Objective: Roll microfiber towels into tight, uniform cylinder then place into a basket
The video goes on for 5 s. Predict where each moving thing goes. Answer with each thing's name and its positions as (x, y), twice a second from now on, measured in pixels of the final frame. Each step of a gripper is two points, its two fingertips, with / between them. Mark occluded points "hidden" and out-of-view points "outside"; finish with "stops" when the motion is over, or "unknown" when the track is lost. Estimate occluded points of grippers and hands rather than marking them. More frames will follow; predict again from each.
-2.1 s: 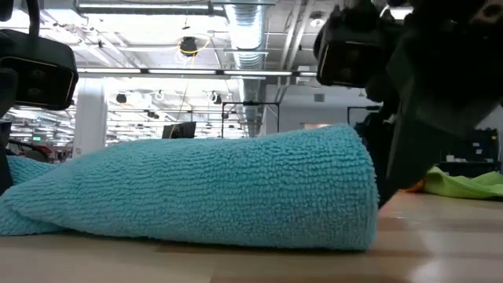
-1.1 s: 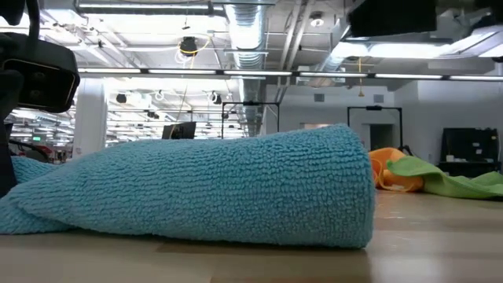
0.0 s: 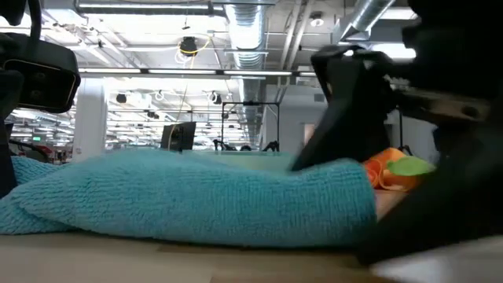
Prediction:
blue microfiber towel: (192, 200) (174, 201) (167, 189) (203, 152) (225, 128) (228, 124) (230, 131) (231, 147) (232, 153) (232, 158) (231, 164)
translucent teal plastic basket: (241, 167) (241, 167) (241, 167) (241, 167) (241, 167) (241, 167) (241, 167) (241, 167) (239, 167) (234, 167) (229, 167)
robot's left gripper: outside outside (20, 217)/(20, 216) (137, 163)/(137, 162) (180, 126)/(180, 126) (196, 121)/(197, 120) (202, 134)/(202, 134) (206, 150)/(206, 149) (206, 147)/(207, 147) (209, 167)/(209, 167) (211, 165)/(212, 165)
robot's right gripper: (351, 248)/(277, 181) (307, 251)/(279, 217) (275, 215)/(273, 211) (273, 147)/(272, 145) (270, 121)/(270, 120) (261, 113)/(261, 112) (257, 124)/(257, 124) (263, 145)/(263, 144) (264, 149)/(264, 149) (265, 158)/(265, 157) (265, 158)/(265, 157)

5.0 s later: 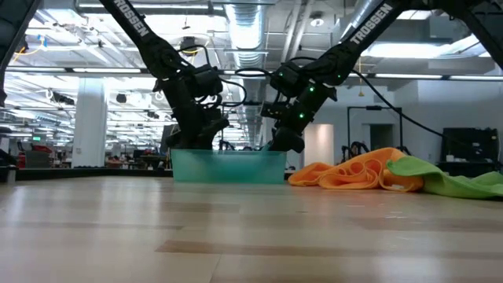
translucent teal plastic basket: (229, 167) (231, 167) (234, 167) (237, 167) stops
robot's left gripper: (211, 165)/(212, 165) (208, 164)/(216, 163) (209, 143)/(216, 142) (219, 136)/(224, 134) (221, 133)/(226, 132) (218, 130)/(223, 128) (221, 127)/(225, 125) (231, 128)/(236, 124) (244, 109)/(247, 102) (245, 97)/(247, 88) (238, 87)/(239, 75)
robot's right gripper: (265, 158)/(265, 157) (266, 159)/(266, 158) (269, 161)/(269, 161) (269, 162)/(269, 161) (274, 154)/(274, 148) (290, 138)/(290, 134) (333, 127)/(331, 128) (351, 142)/(349, 144) (390, 147)/(386, 146) (436, 139)/(436, 138) (402, 112)/(405, 114)

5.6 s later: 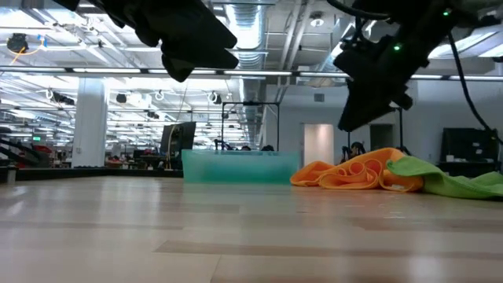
orange microfiber towel: (360, 172) (360, 172) (359, 175) (351, 181) (335, 192) (352, 198) (354, 199) (354, 199) (354, 199) (337, 204) (310, 212)
robot's left gripper: (238, 61)/(236, 43) (238, 63)/(236, 46) (233, 59)/(230, 40) (231, 65)/(230, 47) (227, 76)/(227, 60) (225, 114)/(226, 105) (197, 136)/(179, 143) (174, 177)/(153, 195) (175, 194)/(162, 206) (151, 210)/(151, 210) (80, 171)/(80, 171)
robot's right gripper: (341, 126)/(348, 128) (325, 169)/(334, 169) (311, 184)/(323, 185) (286, 184)/(295, 193) (402, 200)/(399, 217) outside outside outside outside outside outside

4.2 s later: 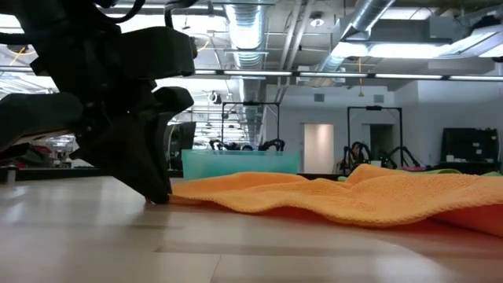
orange microfiber towel: (354, 199) (326, 207) (299, 216) (271, 224) (271, 224) (271, 224) (269, 224) (255, 211) (250, 207) stops
robot's left gripper: (167, 205)/(164, 207) (123, 199)/(123, 199) (8, 175)/(8, 175) outside outside outside outside outside outside outside outside
robot's right gripper: outside outside outside outside outside outside (493, 199)/(492, 198) (453, 206)/(453, 206) (427, 189)/(427, 188) outside outside

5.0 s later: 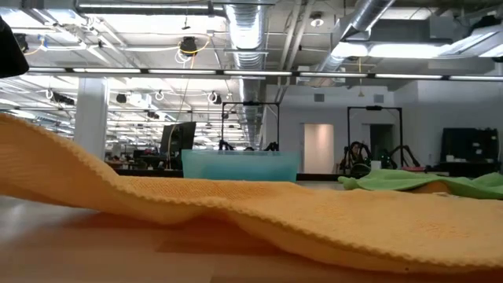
orange microfiber towel: (250, 207) (250, 207) (250, 206) (250, 206) (255, 158) (259, 122) (265, 140) (278, 171) (284, 185) (287, 198) (289, 206)
robot's left gripper: outside outside outside outside outside outside (75, 14)/(75, 14) (155, 93)/(155, 93) (177, 96)/(177, 96) (179, 99)/(180, 99) (183, 97)/(188, 97)

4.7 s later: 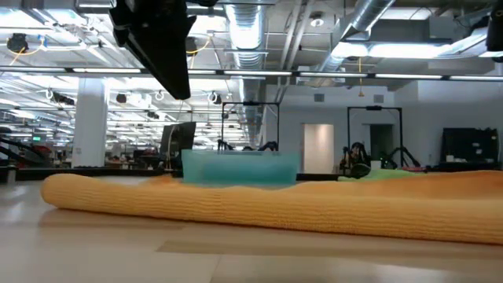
orange microfiber towel: (289, 206) (289, 207) (289, 208) (289, 208) (289, 208) (308, 204) (312, 202) (316, 199) (316, 198) (310, 198) (235, 213)
robot's left gripper: (181, 97)/(184, 98) (203, 95)/(208, 92) (194, 144)/(199, 144) (197, 157)/(204, 153) (188, 176)/(194, 175) (181, 194)/(187, 197) (196, 174)/(203, 179) (273, 117)/(283, 114) (313, 158)/(329, 157) (269, 205)/(279, 210) (184, 196)/(175, 208)

